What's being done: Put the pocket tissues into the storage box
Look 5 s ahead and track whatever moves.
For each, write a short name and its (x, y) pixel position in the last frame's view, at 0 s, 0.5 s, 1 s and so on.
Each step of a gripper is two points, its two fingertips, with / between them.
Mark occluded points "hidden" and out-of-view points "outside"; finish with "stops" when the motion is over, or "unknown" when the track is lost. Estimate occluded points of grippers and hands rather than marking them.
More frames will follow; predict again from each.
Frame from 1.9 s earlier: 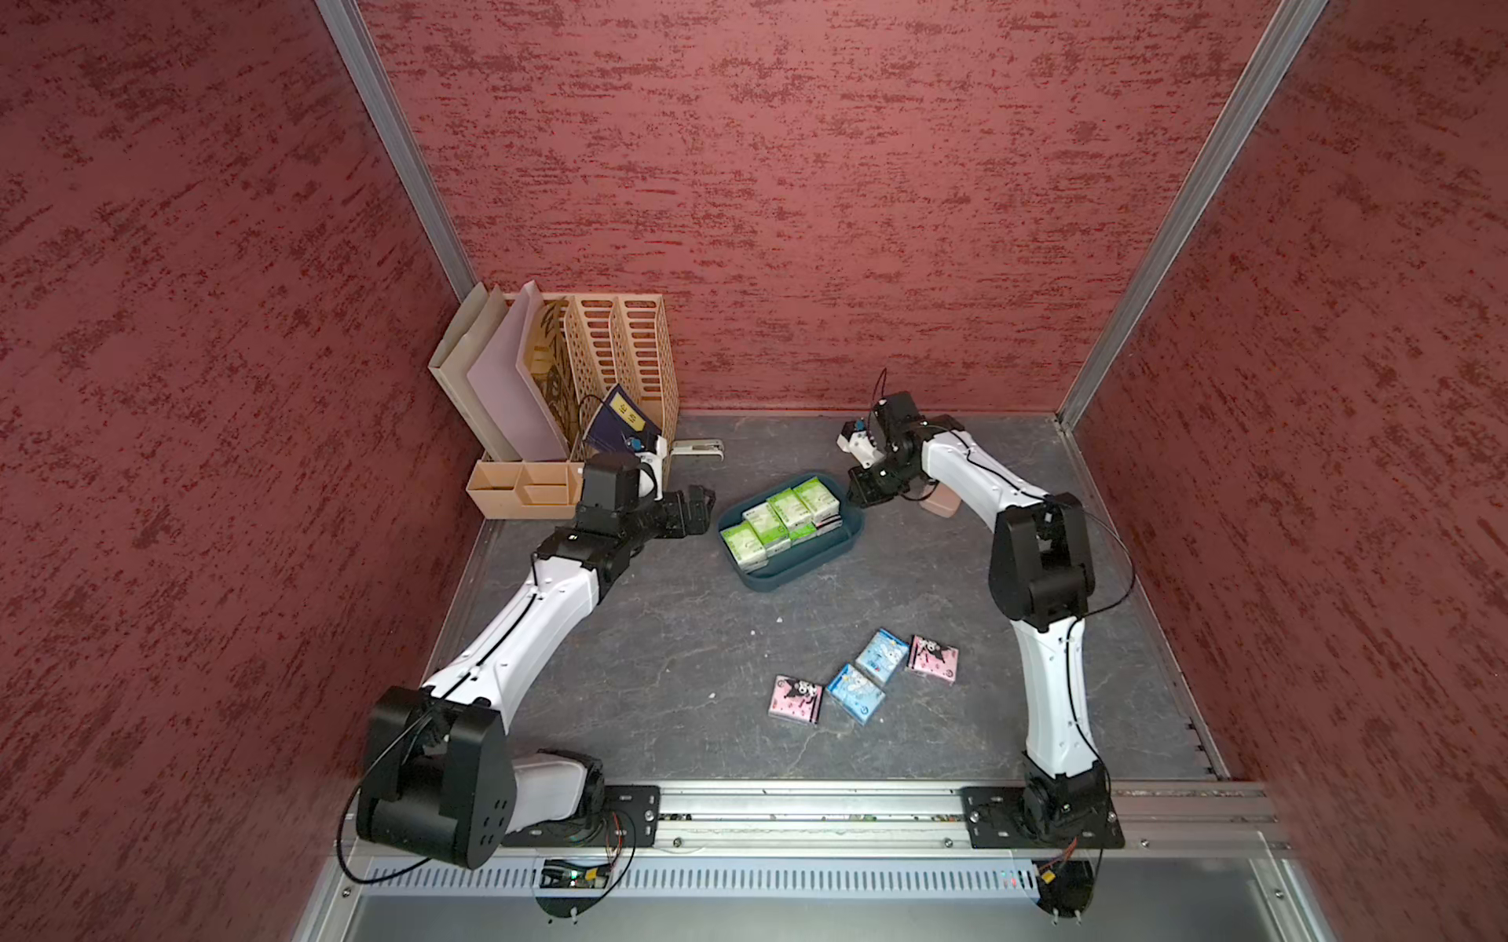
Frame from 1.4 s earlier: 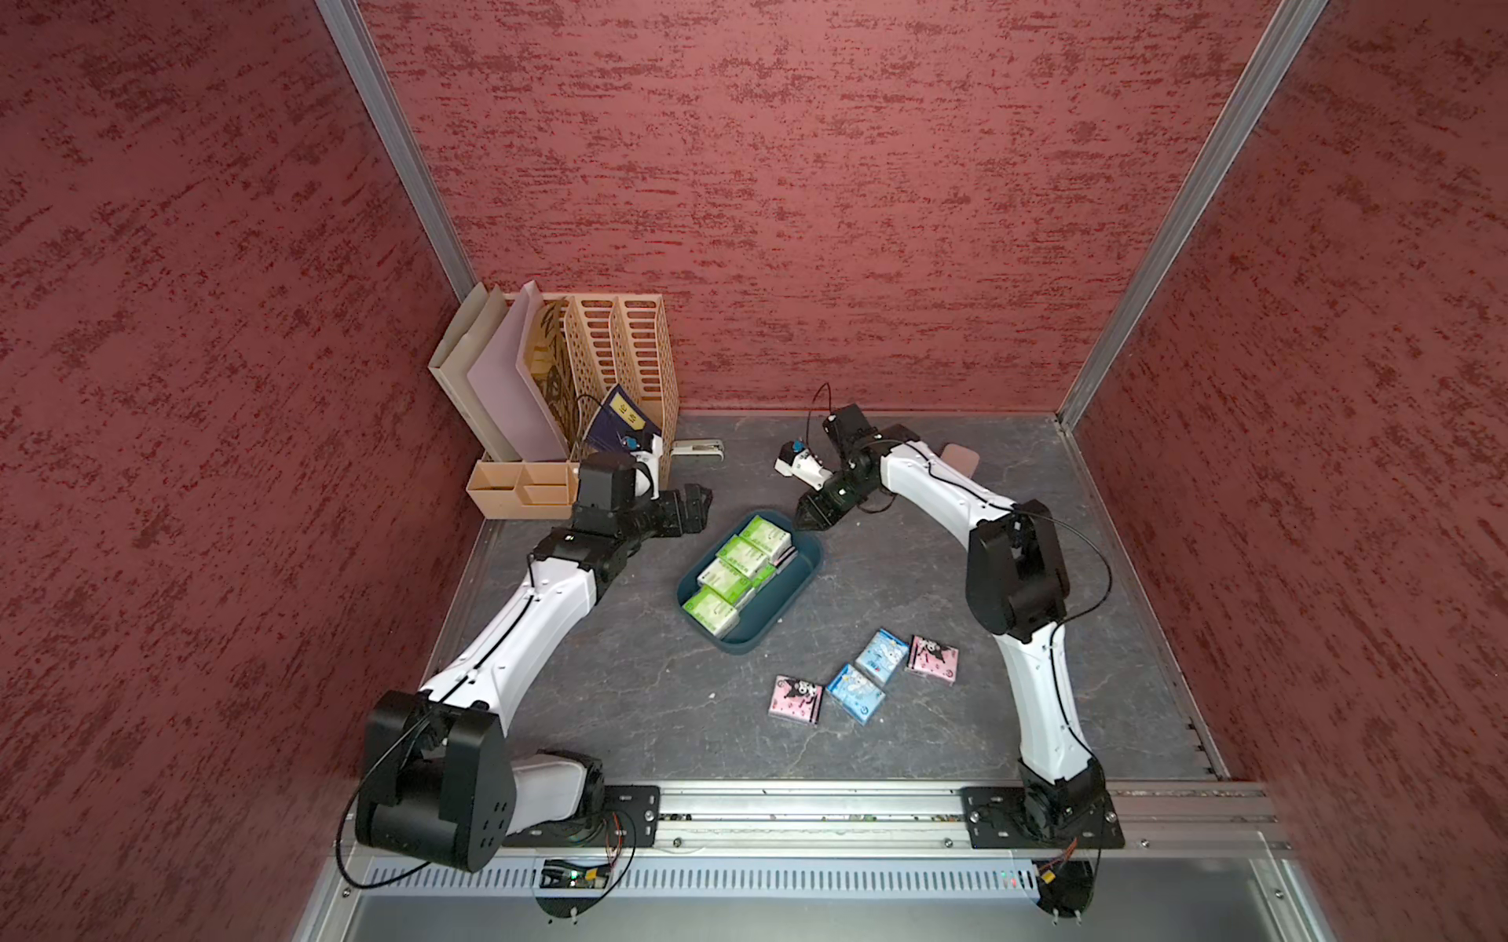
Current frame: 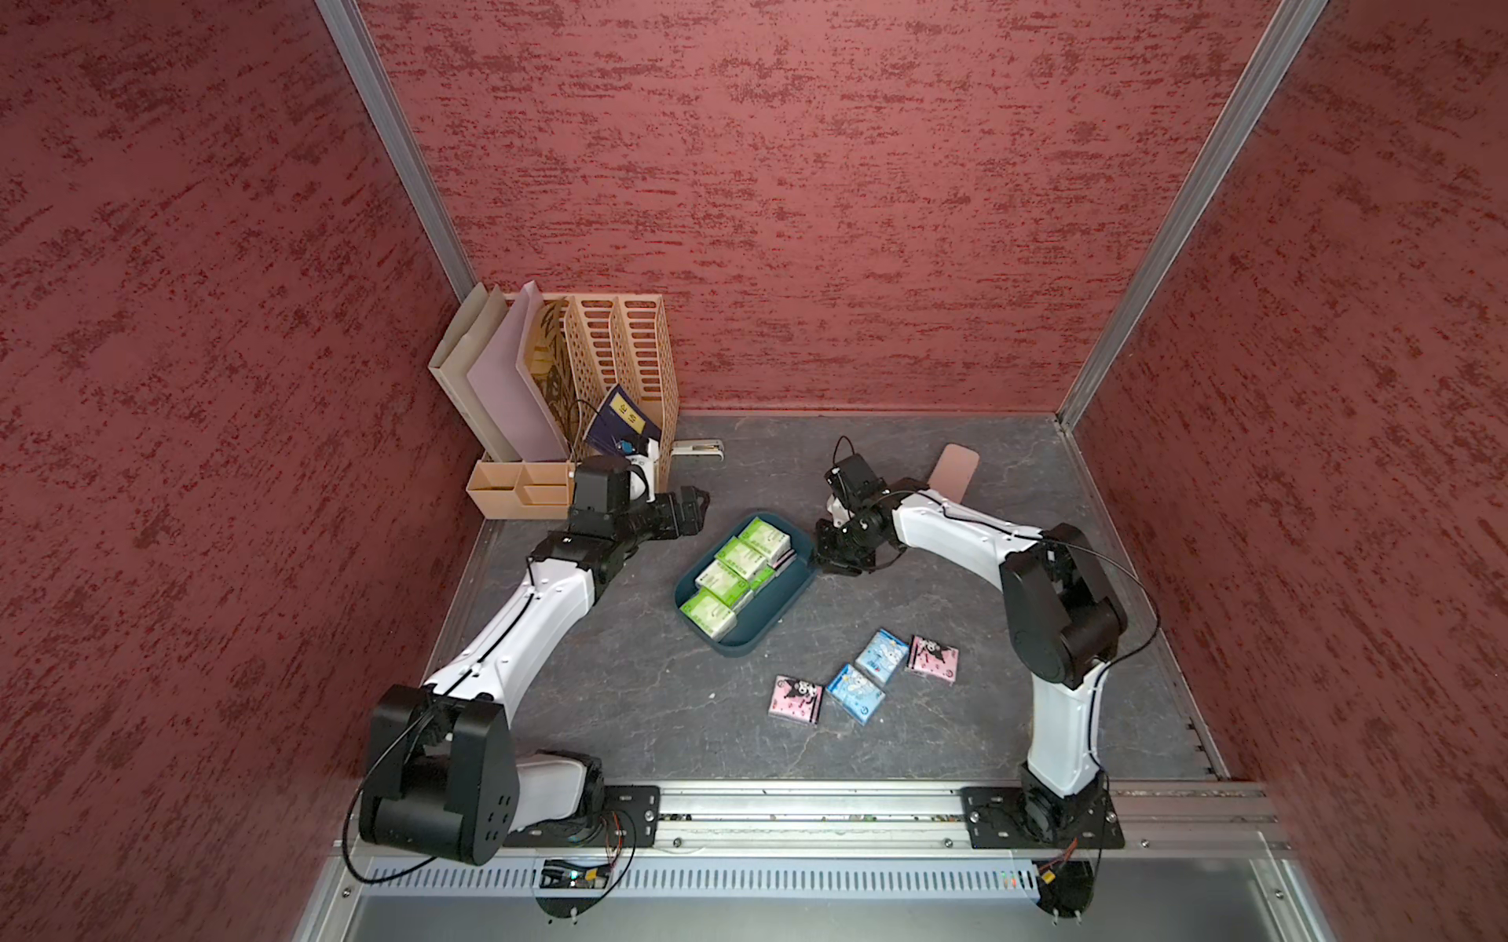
pink tissue pack: (796, 699) (796, 699) (796, 699) (796, 699) (796, 699) (796, 699) (796, 699) (794, 702) (792, 703) (778, 617) (788, 549)
green tissue pack: (709, 612) (713, 607) (739, 614) (759, 622) stops
robot's right gripper: (809, 566)/(824, 570) (804, 539)/(807, 539) (798, 516)/(801, 515) (787, 528)/(808, 519) (805, 519)/(828, 505) (798, 663)/(813, 637) (786, 684)/(799, 658) (789, 695)/(802, 670) (792, 696)/(792, 695) (767, 620)/(768, 619) (797, 522)/(798, 522)

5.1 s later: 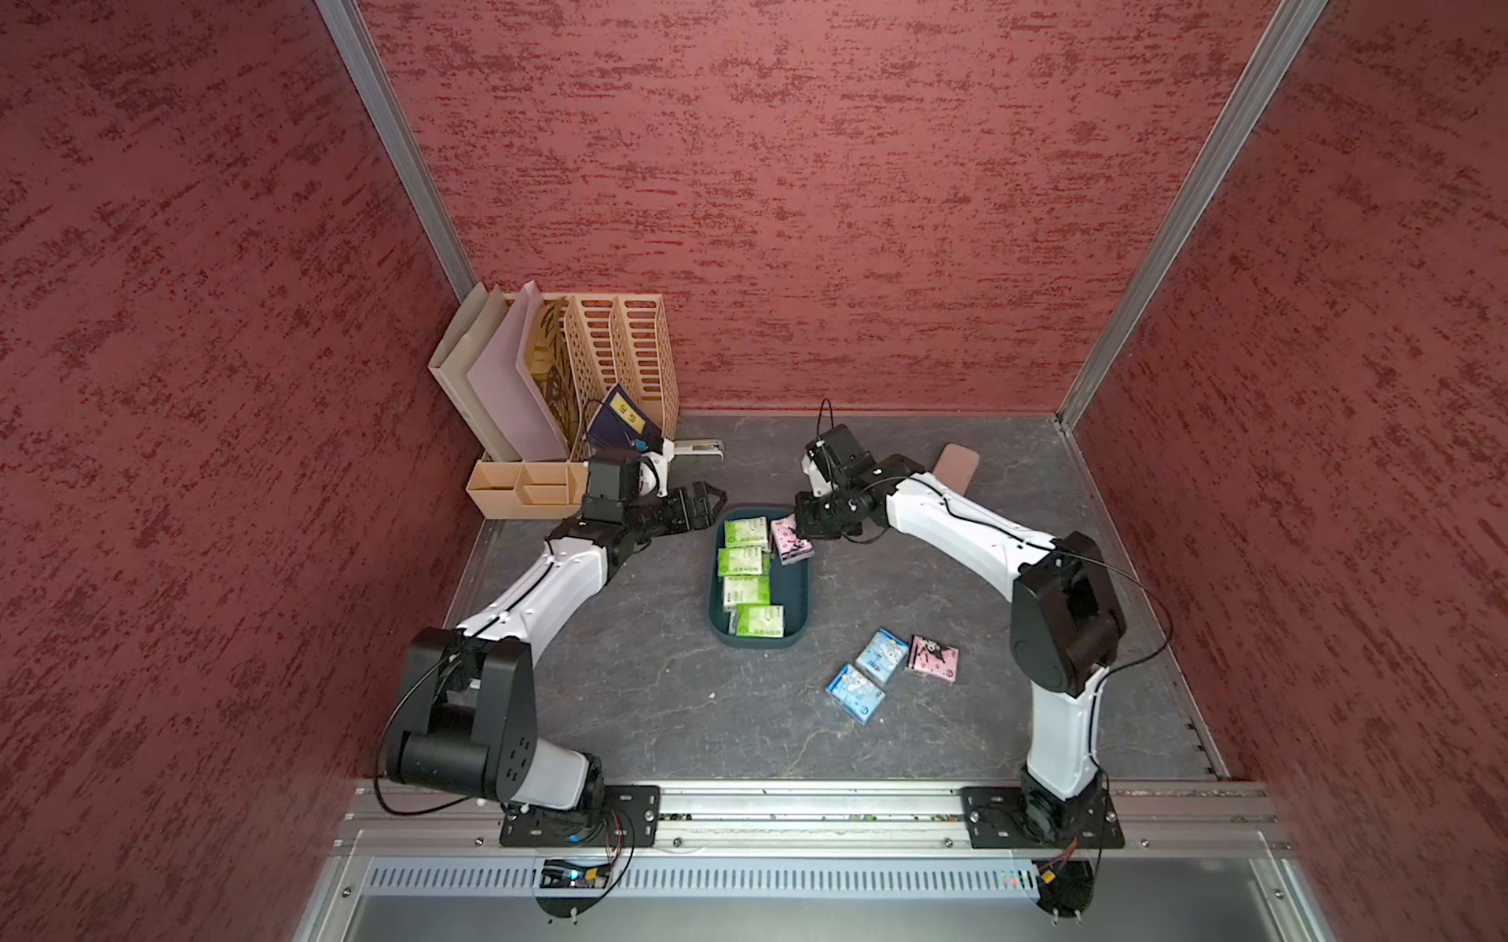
robot's left gripper: (680, 504)/(724, 497) (692, 525)/(732, 514) (705, 540)/(740, 528) (710, 544)/(745, 533) (712, 545)/(747, 534) (711, 543)/(746, 531) (709, 544)/(745, 531) (710, 538)/(746, 526) (721, 506)/(761, 504) (736, 510)/(776, 515) (733, 509)/(774, 514)
robot's right gripper: (802, 529)/(802, 529) (799, 530)/(800, 530) (800, 536)/(802, 536) (799, 540)/(807, 540) (791, 527)/(815, 527) (804, 514)/(804, 514) (806, 538)/(806, 538) (798, 496)/(823, 494) (897, 565)/(932, 570) (918, 620)/(951, 625) (916, 642)/(951, 647)

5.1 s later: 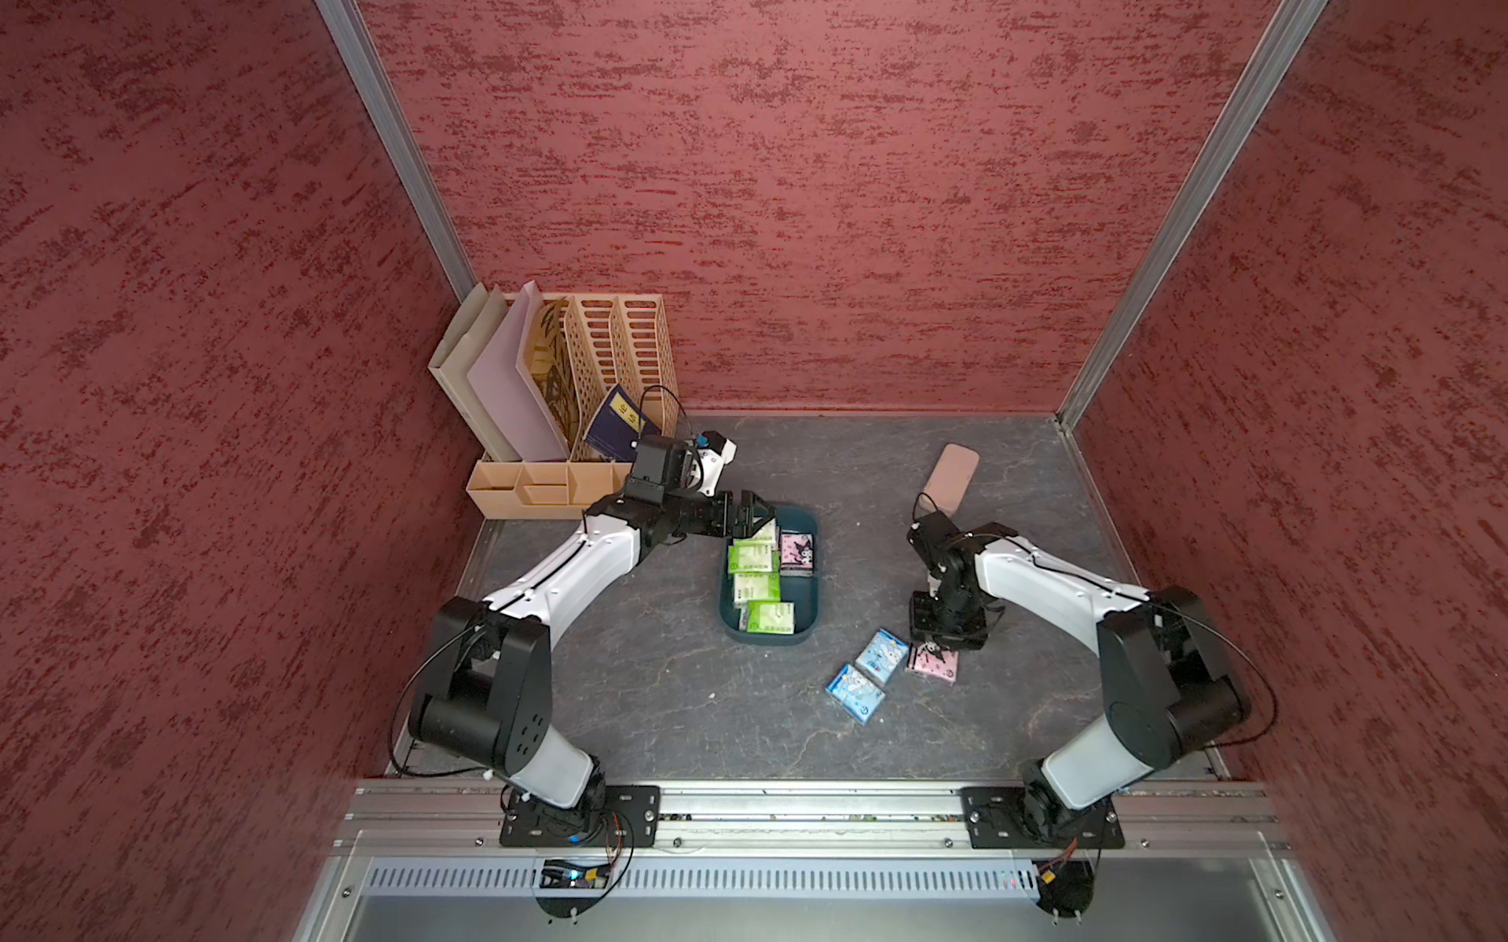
pink tissue pack: (933, 659) (933, 658) (919, 619) (897, 562) (896, 561) (897, 562) (906, 569) (900, 577) (888, 551) (853, 542) (811, 540)
robot's left gripper: (733, 509)/(774, 513) (731, 509)/(773, 513) (727, 507)/(769, 510) (708, 508)/(750, 505) stops
robot's right gripper: (916, 645)/(951, 649) (932, 649)/(932, 649) (931, 606)/(931, 606) (872, 513)/(875, 512) (879, 518)/(904, 516) (876, 547)/(897, 541) (893, 554)/(917, 550) (892, 573)/(913, 573) (892, 556)/(895, 556) (805, 498)/(808, 498) (801, 521)/(804, 522)

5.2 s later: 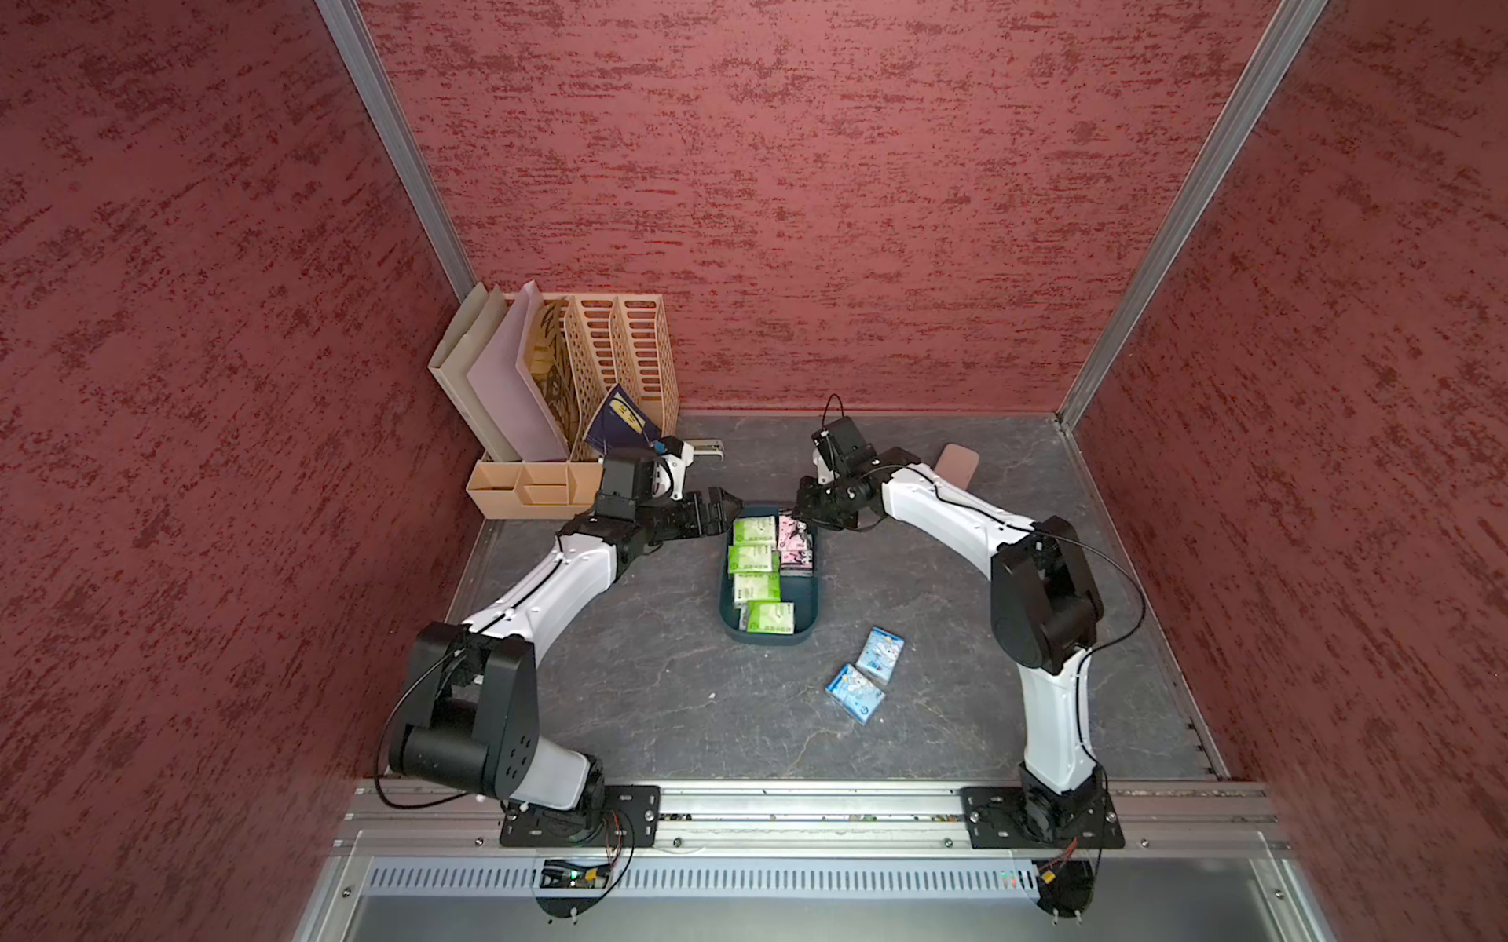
robot's left gripper: (698, 510)/(741, 506) (695, 512)/(738, 507) (695, 511)/(738, 506) (695, 511)/(738, 505) (695, 514)/(738, 508) (695, 516)/(738, 509) (695, 516)/(738, 509) (697, 512)/(740, 504) (700, 502)/(742, 495) (727, 493)/(767, 489) (738, 500)/(777, 496)
robot's right gripper: (793, 516)/(807, 520) (802, 526)/(814, 527) (794, 557)/(794, 557) (801, 584)/(801, 584) (796, 568)/(796, 568) (803, 574)/(804, 574) (799, 576)/(800, 575) (797, 570)/(797, 570) (788, 563)/(801, 560) (850, 564)/(877, 566) (883, 638)/(910, 644)

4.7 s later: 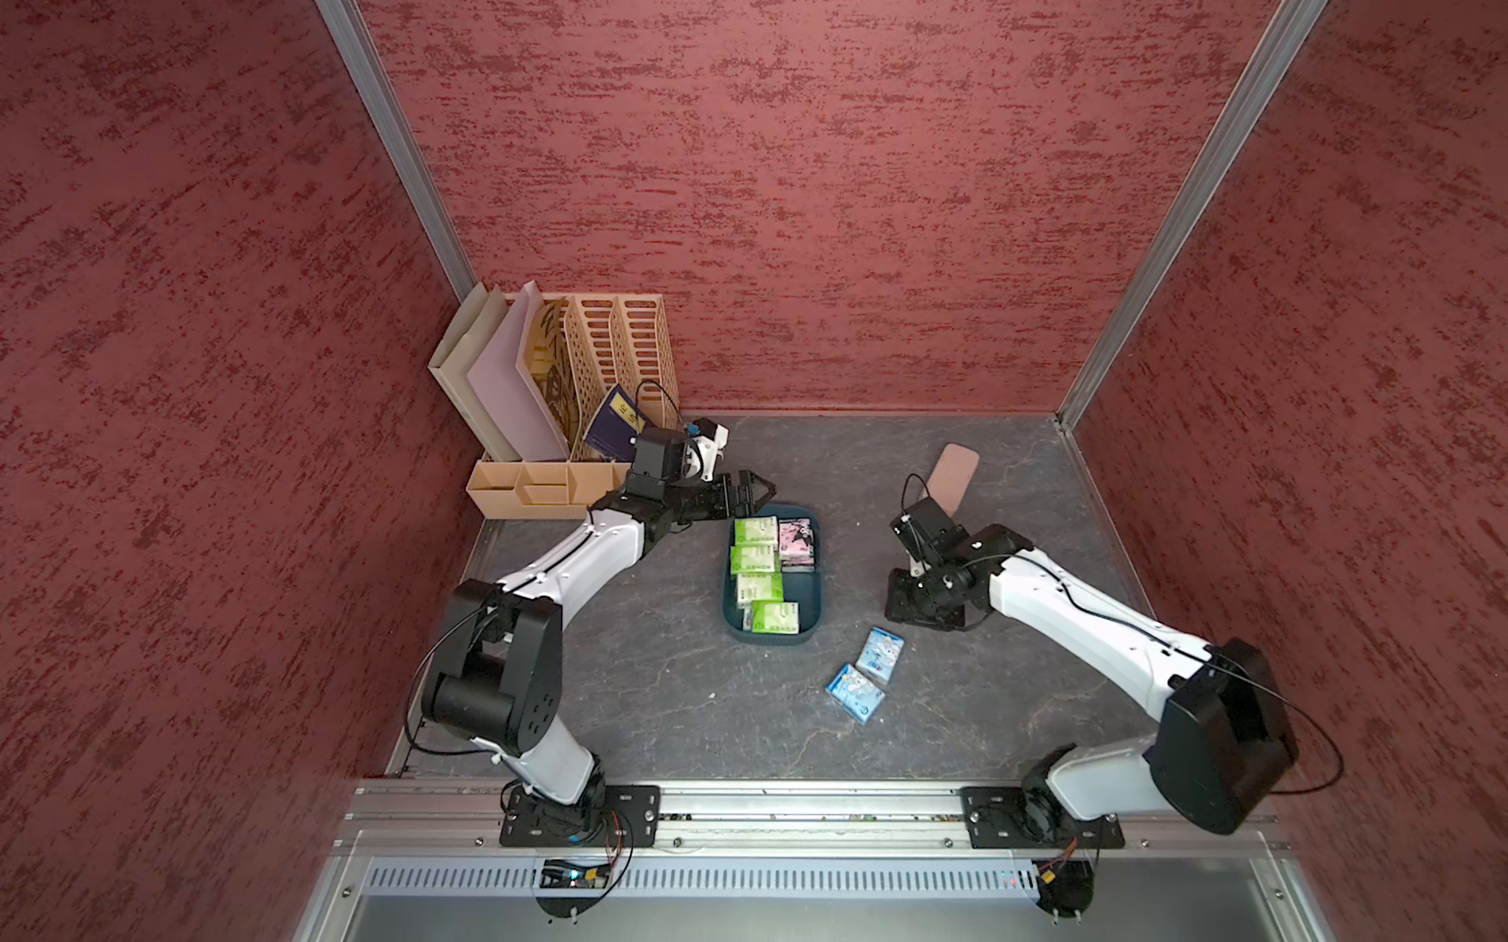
blue tissue pack: (879, 655) (879, 655) (861, 604) (844, 553) (810, 553) (801, 568) (801, 577) stops
robot's left gripper: (734, 494)/(774, 490) (740, 500)/(779, 496) (740, 497)/(780, 494) (739, 494)/(779, 489) (735, 500)/(775, 493) (729, 501)/(771, 494) (724, 510)/(765, 503) (720, 512)/(762, 504) (718, 512)/(759, 504) (713, 517)/(755, 509) (726, 531)/(771, 527)
robot's right gripper: (886, 614)/(914, 619) (876, 648)/(901, 655) (880, 646)/(881, 647) (868, 544)/(870, 544) (814, 551)/(816, 550) (803, 561)/(805, 560) (809, 571)/(811, 571) (804, 569)/(819, 566) (817, 560)/(817, 560) (810, 576)/(810, 576) (814, 507)/(835, 505)

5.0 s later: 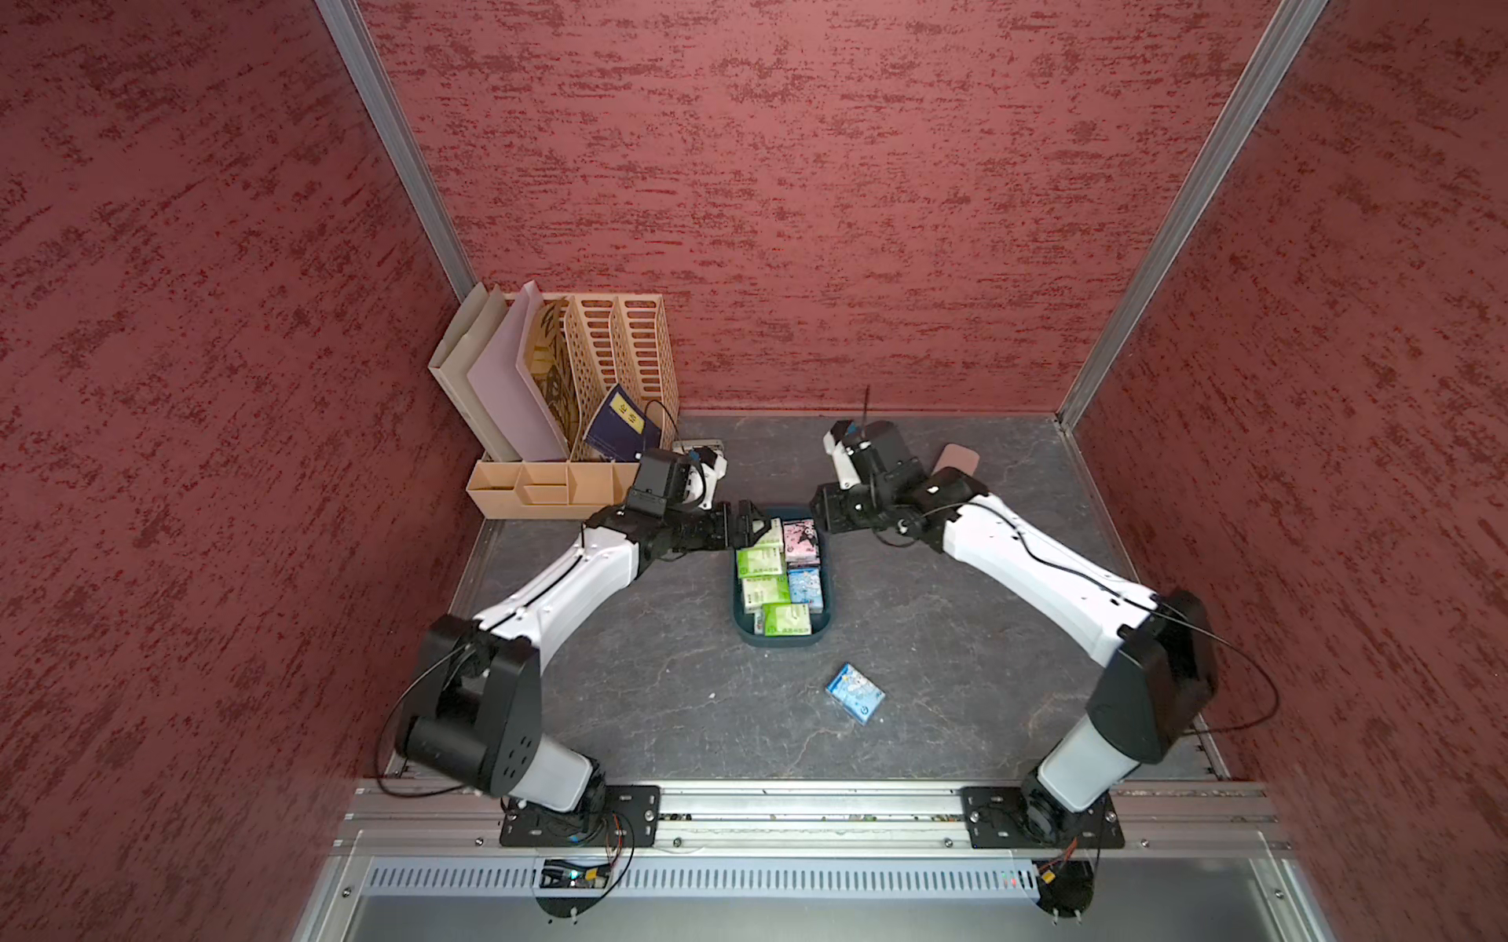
blue tissue pack: (855, 692) (855, 692) (855, 692) (857, 693) (862, 695) (870, 689) (840, 588) (798, 563) (785, 554) (787, 542) (806, 555)
robot's left gripper: (726, 531)/(771, 527) (801, 658)/(858, 668) (820, 685)/(881, 699) (823, 679)/(872, 693) (835, 687)/(863, 694) (849, 689)/(850, 689) (844, 573)/(845, 574) (767, 550)/(768, 551) (765, 545)/(766, 546) (692, 491)/(745, 519) (681, 496)/(733, 495)
robot's right gripper: (814, 507)/(835, 504) (899, 463)/(922, 466) (907, 453)/(929, 455) (911, 466)/(934, 467) (918, 465)/(941, 466) (920, 472)/(944, 473) (888, 472)/(902, 471) (828, 524)/(838, 519) (787, 559)/(795, 553) (789, 544)/(793, 544) (813, 559)/(819, 561)

